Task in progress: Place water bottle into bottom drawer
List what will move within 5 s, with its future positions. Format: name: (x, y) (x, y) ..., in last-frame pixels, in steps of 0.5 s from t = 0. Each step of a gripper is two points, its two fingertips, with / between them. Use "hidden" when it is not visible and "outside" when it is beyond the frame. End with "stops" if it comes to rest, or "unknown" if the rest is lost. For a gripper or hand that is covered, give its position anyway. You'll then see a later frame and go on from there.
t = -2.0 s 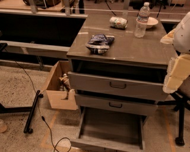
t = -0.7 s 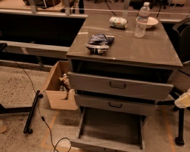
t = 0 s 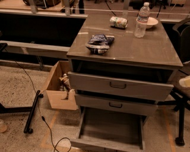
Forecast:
robot gripper with cream fingers: (180, 83)/(188, 80) (180, 53)/(187, 51) (172, 43)/(180, 40) (165, 39)/(173, 35) (165, 35)/(173, 31) (147, 33)/(156, 30) (132, 31)/(142, 28) (126, 30)/(137, 27) (125, 29)/(138, 25) (128, 28)/(141, 23) (131, 27)/(144, 22)

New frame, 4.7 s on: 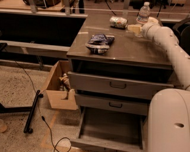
clear plastic water bottle: (142, 21) (143, 20) (148, 18) (152, 18) (150, 22) (148, 25) (146, 28) (143, 40) (139, 55) (134, 69) (131, 77)
robot gripper with cream fingers: (128, 28)/(142, 23) (133, 26)/(145, 22) (139, 25)/(149, 21) (142, 26)/(153, 22) (139, 30)/(151, 26) (136, 33)/(149, 29) (134, 37)/(146, 33) (130, 49)/(143, 44) (127, 64)/(139, 57) (125, 78)/(136, 69) (123, 86)/(133, 76)

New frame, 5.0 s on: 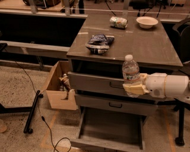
clear plastic water bottle: (131, 77) (135, 95) (138, 106) (139, 113) (137, 116) (135, 117) (126, 118) (116, 119) (111, 124) (108, 125) (105, 126)
robot gripper with cream fingers: (123, 86)/(133, 76) (130, 104)/(136, 92) (137, 115)/(140, 103) (141, 122)/(141, 110) (139, 124)/(139, 113) (137, 125)/(137, 113) (127, 124)/(127, 114) (117, 125)/(118, 115) (112, 130)/(113, 120) (109, 132)/(110, 122) (106, 133)/(108, 123)

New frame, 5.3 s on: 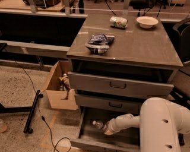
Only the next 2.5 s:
clear plastic water bottle: (103, 126) (103, 127) (103, 127) (103, 130) (102, 132) (102, 134)
robot gripper with cream fingers: (105, 133)/(107, 123) (104, 133)/(106, 123) (104, 134)/(106, 124) (107, 134)/(109, 125) (109, 135)/(112, 127) (111, 135)/(113, 128)

